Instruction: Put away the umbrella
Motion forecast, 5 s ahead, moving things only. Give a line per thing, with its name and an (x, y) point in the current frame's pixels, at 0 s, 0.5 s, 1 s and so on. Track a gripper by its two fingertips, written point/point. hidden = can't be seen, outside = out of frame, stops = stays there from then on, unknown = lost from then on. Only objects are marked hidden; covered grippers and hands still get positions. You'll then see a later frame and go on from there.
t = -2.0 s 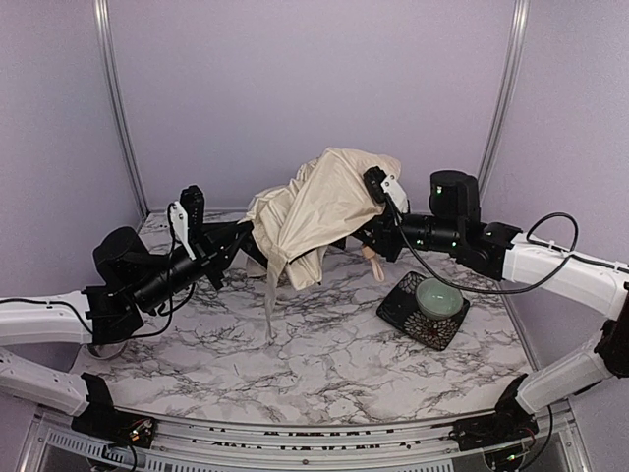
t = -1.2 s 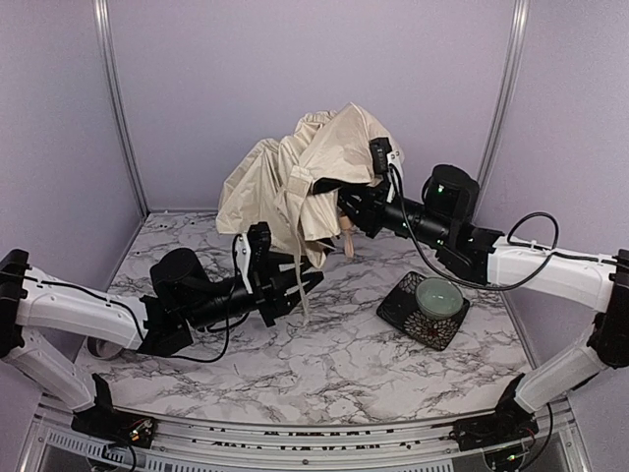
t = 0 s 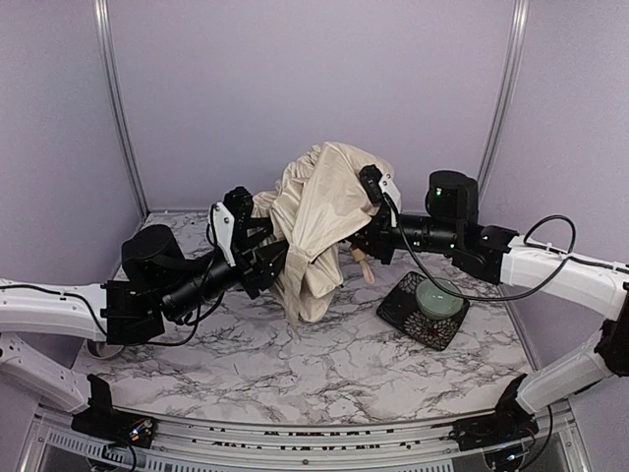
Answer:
beige folding umbrella: (316, 222) (315, 224) (313, 230) (310, 244) (324, 232) (336, 209) (330, 207) (325, 206) (332, 195) (354, 183) (368, 194)
robot's left gripper: (279, 220)/(298, 239) (268, 249)/(285, 270) (263, 247)/(263, 247) (276, 244)/(276, 245) (253, 235)/(272, 260) (264, 254)/(276, 271) (289, 271)/(295, 306) (312, 290)/(315, 312) (292, 316)/(292, 316) (277, 303)/(277, 303) (260, 294)/(260, 294)
robot's right gripper: (337, 228)/(340, 222) (339, 228)/(342, 222) (340, 237)/(343, 231) (332, 254)/(335, 247) (350, 233)/(353, 228) (358, 224)/(363, 219) (353, 218)/(357, 212) (349, 210)/(352, 204) (367, 194)/(371, 189) (387, 201)/(390, 194) (408, 200)/(413, 194)

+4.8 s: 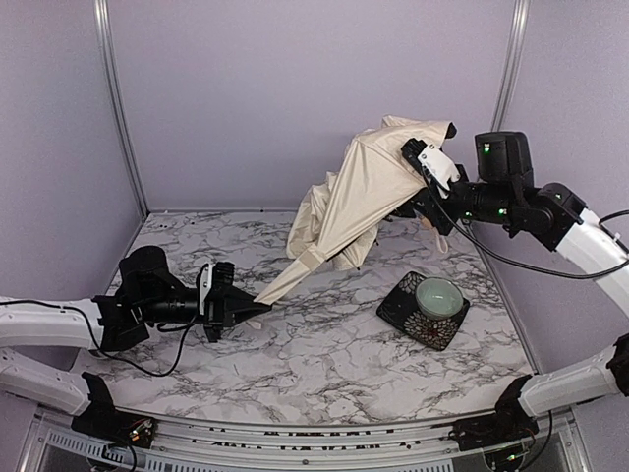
beige folding umbrella: (370, 191) (363, 199) (351, 222) (336, 236) (336, 215) (338, 200) (338, 200) (331, 187) (323, 179) (325, 171) (338, 172)
robot's left gripper: (271, 306)/(271, 306) (270, 295)/(270, 295) (277, 284)/(277, 284) (293, 274)/(293, 274) (291, 307)/(292, 329) (250, 268)/(256, 300) (252, 254)/(256, 267) (287, 269)/(287, 269) (333, 250)/(334, 251) (309, 304)/(315, 330) (259, 290)/(271, 312)
robot's right gripper: (406, 197)/(411, 190) (407, 206)/(410, 198) (396, 248)/(395, 239) (354, 288)/(354, 279) (376, 213)/(380, 206) (380, 206)/(385, 199) (380, 205)/(385, 199) (371, 193)/(375, 187) (349, 193)/(353, 188) (365, 178)/(369, 173) (381, 173)/(385, 166)

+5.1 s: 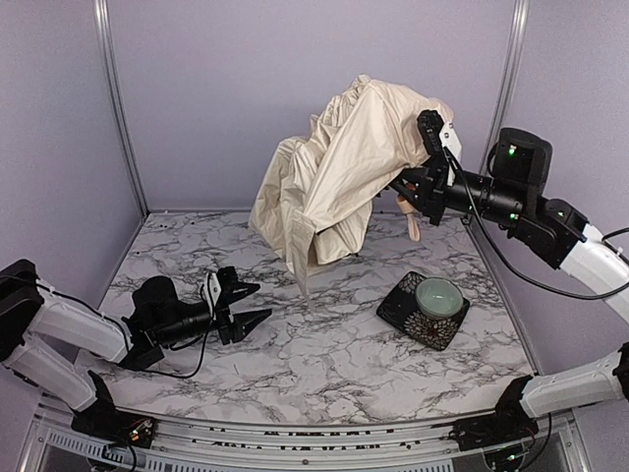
beige folding umbrella: (340, 172) (344, 175) (344, 175) (344, 175) (350, 173) (363, 170) (373, 171) (374, 188) (368, 217) (346, 240) (302, 315)
robot's left gripper: (260, 287)/(271, 312) (294, 290)/(294, 333) (301, 323)/(301, 324) (310, 308)/(307, 329) (293, 324)/(293, 324) (277, 295)/(277, 295) (284, 302)/(284, 302) (268, 305)/(268, 305) (268, 295)/(268, 295) (277, 268)/(277, 268) (285, 261)/(285, 261)
robot's right gripper: (383, 173)/(387, 166) (381, 177)/(385, 170) (380, 177)/(385, 171) (380, 178)/(384, 171) (386, 180)/(390, 173) (385, 219)/(385, 209) (379, 210)/(383, 202) (411, 187)/(416, 180) (411, 231)/(411, 221) (377, 287)/(375, 277) (323, 370)/(322, 362)

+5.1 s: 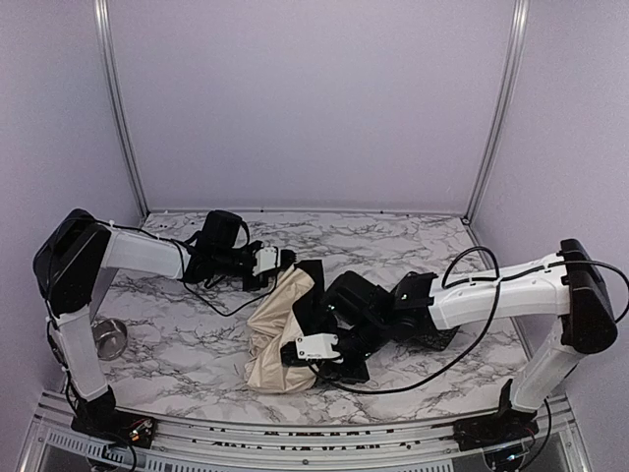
beige folding umbrella: (290, 336) (287, 342) (285, 344) (285, 344) (285, 344) (294, 346) (308, 347) (317, 347) (319, 345) (318, 347) (313, 345)
robot's left gripper: (286, 270)/(286, 270) (279, 276)/(279, 276) (265, 240)/(271, 262) (244, 229)/(258, 251) (269, 346)/(265, 388) (275, 356)/(271, 390) (295, 366)/(292, 391) (299, 369)/(296, 389) (302, 372)/(300, 388) (302, 374)/(300, 388) (292, 361)/(292, 387)
robot's right gripper: (316, 384)/(315, 376) (305, 395)/(304, 389) (305, 390)/(305, 385) (305, 385)/(305, 380) (306, 386)/(306, 382) (307, 387)/(307, 383) (325, 378)/(328, 361) (338, 364)/(344, 332) (316, 401)/(315, 366) (319, 386)/(317, 357) (313, 379)/(313, 369)

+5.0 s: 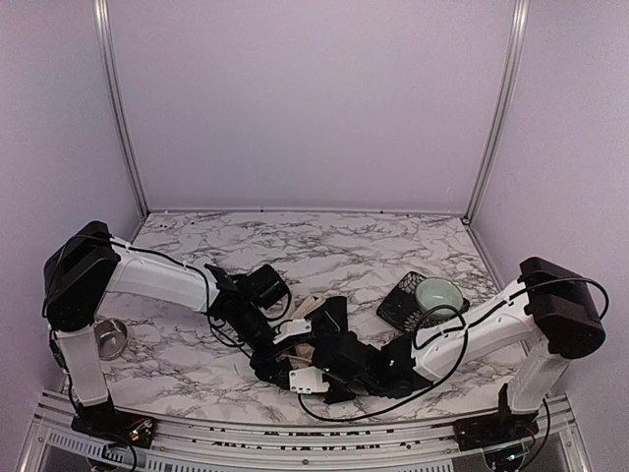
beige folding umbrella: (313, 345) (305, 349) (300, 354) (300, 359) (311, 361) (313, 358) (312, 358) (310, 357) (309, 354) (310, 353) (302, 365)
robot's left gripper: (296, 367)/(295, 387) (259, 331)/(261, 373) (272, 357)/(267, 401) (284, 360)/(281, 390) (294, 374)/(291, 393) (298, 374)/(297, 385) (298, 375)/(298, 382) (298, 375)/(297, 382) (293, 370)/(291, 381) (263, 334)/(264, 369) (267, 369)/(261, 410)
robot's right gripper: (314, 377)/(314, 367) (309, 378)/(309, 370) (298, 389)/(298, 382) (299, 385)/(299, 381) (317, 374)/(320, 352) (340, 359)/(347, 323) (322, 395)/(320, 359) (314, 381)/(312, 351) (307, 370)/(307, 362) (304, 375)/(303, 367) (303, 387)/(303, 381)

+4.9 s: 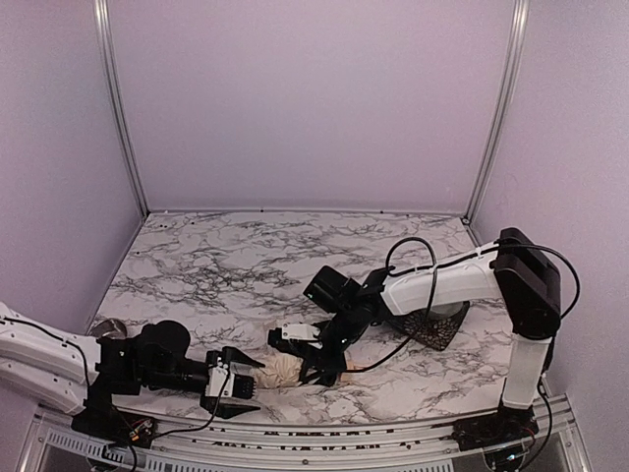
beige folding umbrella: (302, 364) (300, 372) (308, 369) (315, 363) (320, 358) (320, 358) (315, 360) (313, 361) stops
robot's left gripper: (264, 367)/(259, 408) (281, 365)/(274, 404) (292, 362)/(288, 385) (302, 358)/(299, 379) (302, 361)/(300, 377) (301, 368)/(299, 381) (298, 373)/(296, 384) (289, 359)/(286, 384) (260, 337)/(261, 383) (281, 344)/(276, 380) (284, 342)/(273, 385)
robot's right gripper: (303, 382)/(303, 377) (302, 391)/(302, 387) (309, 382)/(310, 377) (320, 358)/(323, 345) (344, 338)/(351, 319) (319, 395)/(319, 352) (320, 381)/(319, 352) (314, 378)/(313, 361) (311, 381)/(311, 366) stops

